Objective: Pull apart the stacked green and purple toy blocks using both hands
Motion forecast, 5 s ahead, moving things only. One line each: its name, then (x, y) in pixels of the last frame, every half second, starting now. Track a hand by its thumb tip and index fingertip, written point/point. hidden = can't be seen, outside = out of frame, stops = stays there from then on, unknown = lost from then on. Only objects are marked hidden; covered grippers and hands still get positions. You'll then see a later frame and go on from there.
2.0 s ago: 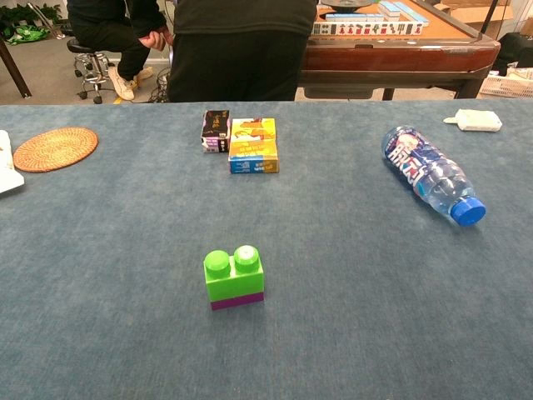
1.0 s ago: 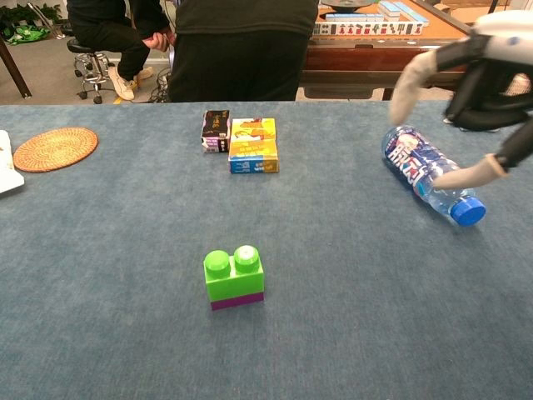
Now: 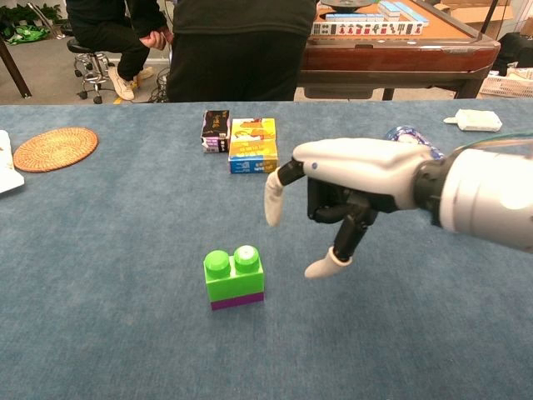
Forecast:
green toy block: (234, 274) (234, 274) (234, 275) (237, 264) (249, 229) (297, 130) (306, 77) (285, 68) (255, 67) (228, 66) (217, 66)
purple toy block: (236, 290) (236, 290) (236, 290) (239, 280) (249, 247) (293, 156) (301, 109) (280, 100) (251, 98) (225, 96) (214, 96)
left robot hand: outside outside outside outside outside outside (57, 150)/(78, 100) (107, 119)/(126, 85) (139, 110)/(151, 79) (161, 112)/(169, 82) (174, 114)/(181, 85)
right robot hand: (306, 273)/(273, 223) (276, 283)/(247, 235) (259, 290)/(236, 247) (253, 280)/(238, 245) (261, 243)/(251, 211) (312, 145)/(301, 108) (325, 93)/(312, 53) (303, 83)/(289, 45) (270, 81)/(259, 44) (242, 80)/(233, 43) (230, 81)/(222, 44)

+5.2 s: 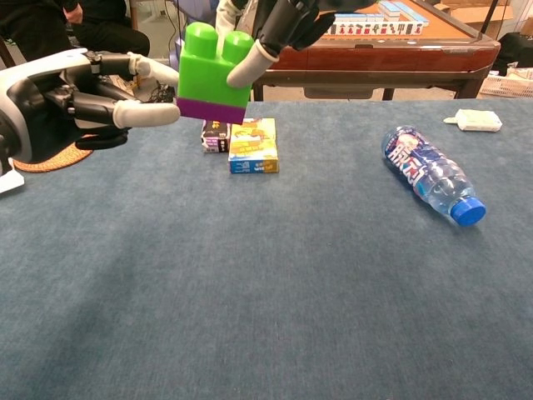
green toy block: (216, 66) (213, 64) (212, 71) (211, 74) (209, 76) (208, 75) (214, 64) (231, 60) (288, 119) (312, 162) (304, 162)
purple toy block: (212, 97) (209, 95) (207, 102) (207, 105) (204, 107) (203, 107) (203, 118) (203, 144) (212, 228) (258, 258) (258, 258)
left robot hand: (178, 112)/(187, 84) (184, 122)/(187, 93) (184, 119)/(185, 95) (188, 123)/(182, 101) (189, 124)/(179, 105) (190, 125)/(175, 109) (191, 135)/(174, 118) (193, 154)/(177, 133) (200, 196)/(200, 161) (171, 159)/(168, 91) (72, 137)/(78, 88)
right robot hand: (229, 81)/(221, 45) (227, 79)/(219, 44) (224, 86)/(217, 50) (224, 88)/(217, 53) (222, 91)/(215, 54) (223, 90)/(215, 53) (229, 80)/(222, 42) (245, 75)/(239, 37) (301, 132)/(293, 98) (327, 123)/(293, 50) (426, 120)/(387, 28)

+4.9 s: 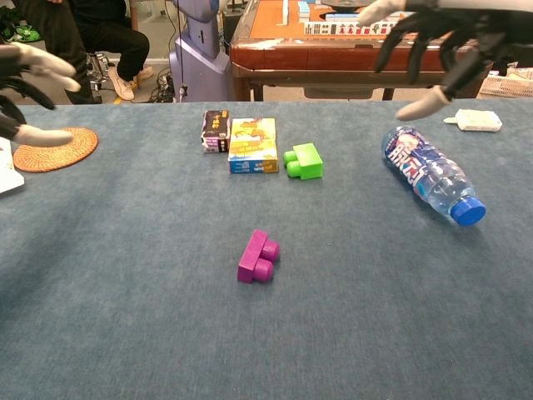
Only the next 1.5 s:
right robot hand: (398, 116)/(360, 22) (511, 131)/(470, 47) outside outside

